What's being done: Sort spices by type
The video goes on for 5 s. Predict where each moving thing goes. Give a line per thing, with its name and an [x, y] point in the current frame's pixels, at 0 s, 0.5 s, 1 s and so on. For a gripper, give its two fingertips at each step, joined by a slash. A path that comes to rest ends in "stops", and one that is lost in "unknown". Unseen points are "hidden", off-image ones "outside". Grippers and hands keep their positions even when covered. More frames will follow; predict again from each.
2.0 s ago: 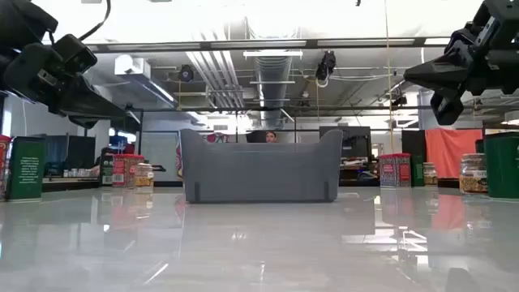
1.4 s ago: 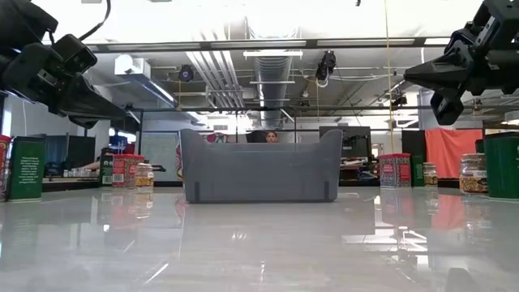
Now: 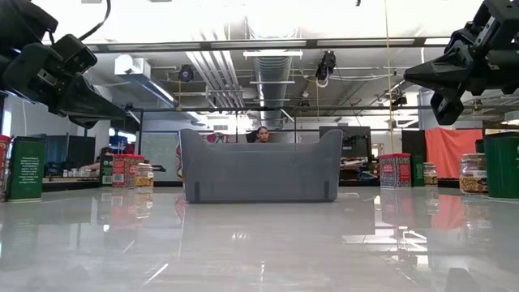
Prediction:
robot's left gripper: [123, 118]/[123, 118] [123, 118]/[123, 118] [123, 118]/[123, 118] [123, 118]/[123, 118] [134, 85]/[134, 85] [140, 37]/[140, 37] [126, 74]/[128, 71] [78, 102]/[90, 95] [38, 133]/[45, 134] [30, 140]/[33, 141] [24, 153]/[20, 159]

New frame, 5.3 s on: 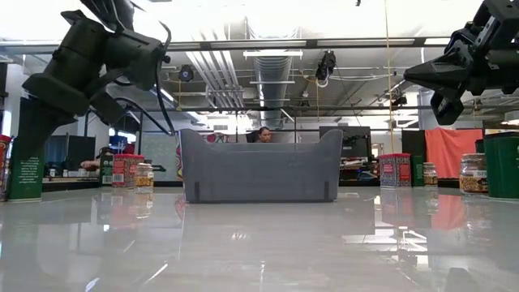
green black pepper tin: [26, 169] [61, 141] [110, 91] [169, 27] [206, 79] [221, 109] [217, 127] [213, 144] [208, 148] [204, 148] [226, 125]
robot's left gripper: [21, 154]/[17, 159] [39, 143]/[35, 145] [126, 54]/[115, 41] [166, 30]/[155, 17] [200, 78]/[192, 71] [215, 104]/[208, 99] [212, 134]/[204, 134] [211, 136]/[204, 134] [207, 139]/[200, 138] [209, 137]/[193, 137] [238, 105]/[206, 113]

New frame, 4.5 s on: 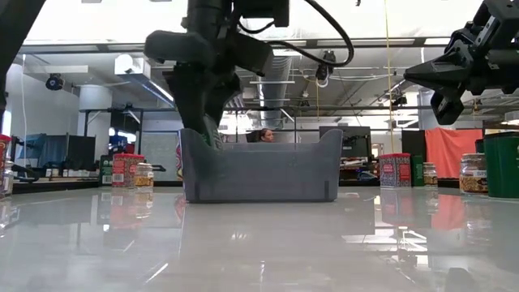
green black pepper tin: [204, 148] [226, 125] [228, 125] [225, 139] [221, 148] [220, 149] [225, 164] stops
robot's left gripper: [209, 137]/[193, 137] [238, 105]/[206, 113] [247, 111]/[207, 119] [250, 126]/[208, 132] [242, 135]/[199, 137] [242, 135]/[199, 137] [247, 136]/[197, 138] [256, 119]/[207, 125] [293, 71]/[264, 74] [323, 91]/[320, 85] [331, 39]/[331, 27]

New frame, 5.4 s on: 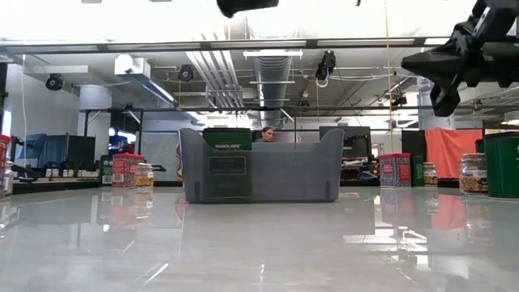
green black pepper tin: [506, 165] [506, 165] [506, 165] [506, 165] [506, 165] [506, 165] [507, 166] [472, 135] [402, 89] [302, 84] [295, 114]
robot's left gripper: [278, 4]/outside [265, 12]/outside [263, 30]/[266, 14] [261, 37]/[265, 21] [261, 37]/[265, 21] [261, 37]/[265, 21] [261, 37]/[265, 21] [244, 16]/[242, 3] [234, 76]/[234, 66] [197, 95]/[191, 83] [191, 27]/[175, 8]
robot's right gripper: [399, 74]/[399, 74] [407, 56]/[405, 60] [459, 74]/[438, 87] outside/[492, 117] outside/[498, 130] outside/[494, 132] outside/[503, 151] outside [395, 64]/[387, 69] [308, 72]/[306, 76] [304, 105]/[301, 106]

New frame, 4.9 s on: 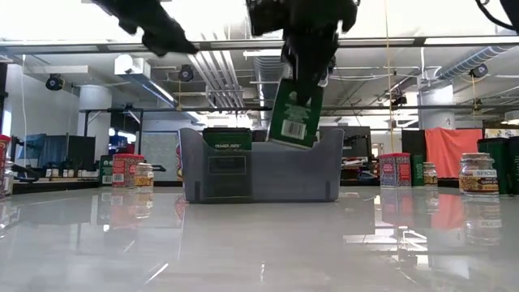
green black pepper tin: [295, 114] [296, 113] [288, 117] [283, 130] [298, 157] [301, 163] stops
robot's left gripper: [195, 48]/[181, 32] [174, 20]/[165, 1] outside [145, 10]/outside [145, 9]/outside [144, 8]/outside [140, 8]/outside [138, 3]/outside outside outside outside
robot's right gripper: [305, 104]/[302, 106] [307, 103]/[304, 105] [297, 105]/[295, 108] [295, 121]/[293, 122] [307, 141]/[304, 142] [307, 136]/[302, 138] [305, 134]/[296, 137] [307, 94]/[296, 99] [392, 45]/[388, 60] [504, 80]/[469, 83] outside/[486, 107]

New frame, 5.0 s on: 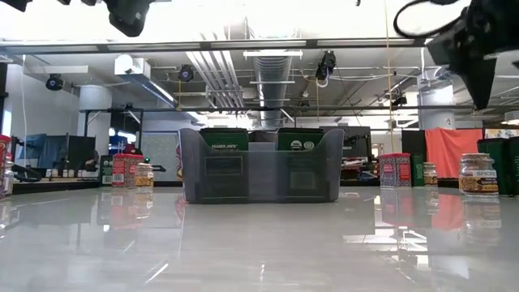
green black pepper tin: [495, 166] [495, 166] [494, 166] [492, 166] [487, 167] [487, 167] [487, 167] [488, 167] [474, 156] [433, 128] [377, 97]
robot's left gripper: outside outside outside outside outside outside outside outside outside [157, 4]/outside [125, 69]/[107, 44]
robot's right gripper: outside/[486, 107] [517, 135]/[478, 127] [517, 144]/[477, 135] [498, 147]/[467, 137] [485, 150]/[474, 137] [506, 150]/[481, 147] [497, 156]/[481, 154] [492, 152]/[484, 152] [495, 153]/[487, 152] [433, 114]/[428, 115] [348, 67]/[345, 69]

